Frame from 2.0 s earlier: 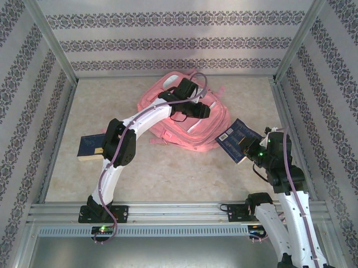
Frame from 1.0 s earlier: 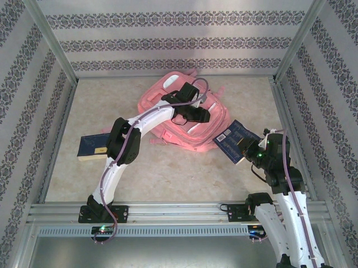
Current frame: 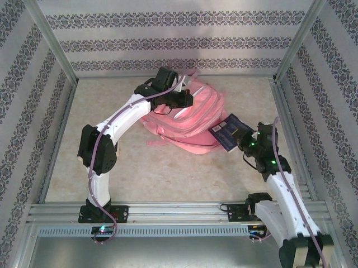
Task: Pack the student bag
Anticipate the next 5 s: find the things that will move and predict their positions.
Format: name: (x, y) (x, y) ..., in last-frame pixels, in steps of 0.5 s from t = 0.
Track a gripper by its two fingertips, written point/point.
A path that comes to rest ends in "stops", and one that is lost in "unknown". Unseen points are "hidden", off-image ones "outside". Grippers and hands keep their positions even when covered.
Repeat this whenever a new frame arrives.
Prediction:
navy book with barcode: (231, 133) (223, 118) (223, 119) (221, 121) (217, 127) (207, 123) hidden hidden hidden hidden hidden
robot's left gripper: (192, 103)/(193, 103) (194, 109)/(205, 111) (197, 110)/(209, 116) (202, 111)/(202, 111) (192, 97)/(192, 97) (192, 94)/(192, 94) (194, 93)/(194, 93) (192, 88)/(193, 88) (193, 88)/(194, 88) stops
robot's right gripper: (234, 133)/(235, 135) (222, 116)/(222, 118) (221, 117)/(221, 118) (221, 122)/(221, 123) (222, 130)/(222, 131) (206, 124)/(207, 125) (183, 109)/(184, 110) (172, 100)/(177, 107) (183, 110)/(188, 116) (180, 110)/(181, 111) (185, 107)/(191, 114)

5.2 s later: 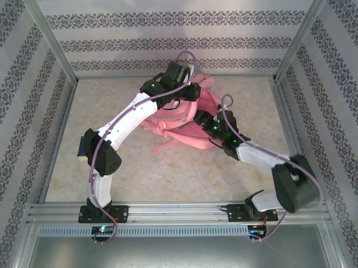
navy book with yellow label: (98, 146) (98, 146) (98, 146) (100, 146) (112, 151) (132, 163) (142, 170) stops
robot's left gripper: (195, 91)/(198, 92) (178, 102)/(191, 102) (139, 111)/(154, 106) (105, 141)/(115, 130) (117, 145)/(124, 136) (141, 167)/(150, 160) (141, 172)/(148, 168) (128, 176)/(131, 173) (129, 178)/(133, 175) stops
robot's right gripper: (195, 114)/(202, 120) (231, 122)/(240, 128) (223, 130)/(234, 135) (216, 136)/(227, 139) (208, 136)/(218, 139) (188, 140)/(198, 142) (161, 150)/(168, 149) (150, 156)/(156, 154) (150, 161)/(157, 159) (149, 163)/(155, 161) (146, 169)/(152, 168)

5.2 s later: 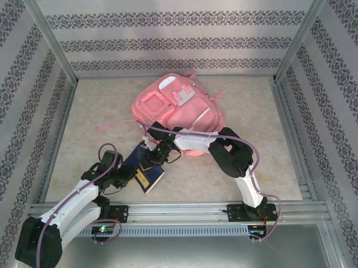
navy book with yellow label: (143, 167) (155, 150) (170, 132) (176, 127) (175, 119) (169, 106) (167, 104) (186, 109) (211, 125) (233, 150) (237, 156)
robot's left gripper: (132, 178)/(136, 174) (131, 158)/(140, 152) (155, 130)/(161, 127) (170, 122)/(170, 121) (167, 115)/(167, 115) (162, 103)/(162, 102) (159, 101)/(159, 100) (162, 103)/(163, 102) (179, 104)/(184, 102) (198, 113)/(208, 116) (198, 120)/(208, 124)
robot's right gripper: (143, 170)/(147, 169) (155, 153)/(157, 153) (169, 137)/(170, 137) (177, 132)/(178, 132) (186, 121)/(190, 124) (182, 107)/(185, 111) (179, 103)/(180, 106) (179, 107)/(180, 108) (215, 127)/(216, 128) (240, 154)/(242, 155) (239, 156)/(241, 157)

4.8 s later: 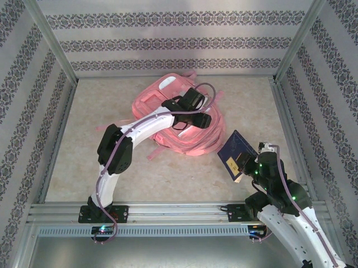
navy book with yellow label: (238, 156) (236, 155) (236, 149) (224, 128) (220, 120) (219, 117) (219, 118) (219, 118) (218, 120) (218, 122) (217, 123)
robot's left gripper: (197, 118)/(207, 122) (202, 123)/(203, 124) (198, 114)/(198, 114) (193, 104)/(193, 104) (192, 105)/(203, 108) (194, 108)/(206, 113) (200, 107)/(212, 116) (204, 113)/(211, 118) (207, 115)/(207, 115) (202, 109)/(213, 117) (204, 115)/(209, 119)
robot's right gripper: (240, 156)/(242, 157) (237, 156)/(239, 156) (237, 150)/(239, 151) (226, 128)/(226, 130) (223, 118)/(223, 120) (222, 118)/(222, 119) (221, 118)/(221, 119) (221, 118)/(221, 119) (221, 120)/(221, 122) stops

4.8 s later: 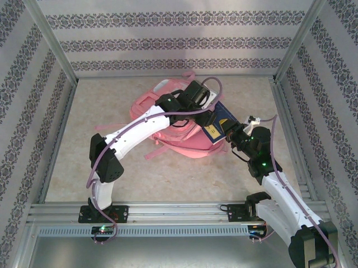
navy book with yellow label: (218, 122) (216, 127) (208, 129) (193, 123) (178, 117) (171, 116) (168, 117) hidden hidden hidden hidden
robot's left gripper: (203, 113)/(211, 118) (205, 115)/(205, 115) (192, 98)/(192, 98) (188, 92)/(188, 93) (190, 95)/(191, 95) (191, 95)/(191, 95) (191, 92)/(192, 92) (197, 118)/(204, 119) (154, 112)/(166, 108) (136, 122)/(146, 115) (139, 121)/(143, 116)
robot's right gripper: (220, 121)/(220, 123) (219, 124)/(220, 125) (219, 135)/(220, 136) (197, 124)/(198, 125) (178, 109)/(179, 111) (166, 101)/(170, 107) (187, 108)/(192, 114) (229, 126)/(232, 129) (229, 137)/(235, 142) (225, 140)/(231, 146) (224, 142)/(230, 149)

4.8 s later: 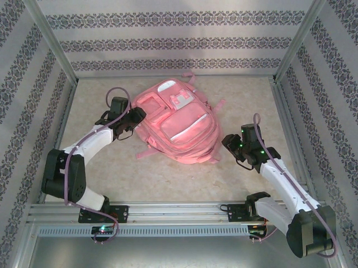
robot's left gripper: (137, 120)/(143, 114) (140, 120)/(142, 117) (139, 123)/(139, 122) (139, 127)/(139, 127) (142, 133)/(142, 133) (152, 132)/(152, 132) (156, 132)/(156, 132) (158, 132)/(158, 131) (158, 132)/(158, 132) (156, 130)/(156, 130) (152, 130)/(152, 130)
robot's right gripper: (225, 142)/(230, 148) (224, 143)/(229, 150) (219, 140)/(226, 146) (179, 151)/(186, 148) (184, 156)/(191, 153) (190, 147)/(198, 143) (180, 163)/(187, 157) (175, 157)/(182, 152) (174, 152)/(180, 148) (177, 151)/(178, 151) (186, 152)/(186, 151)

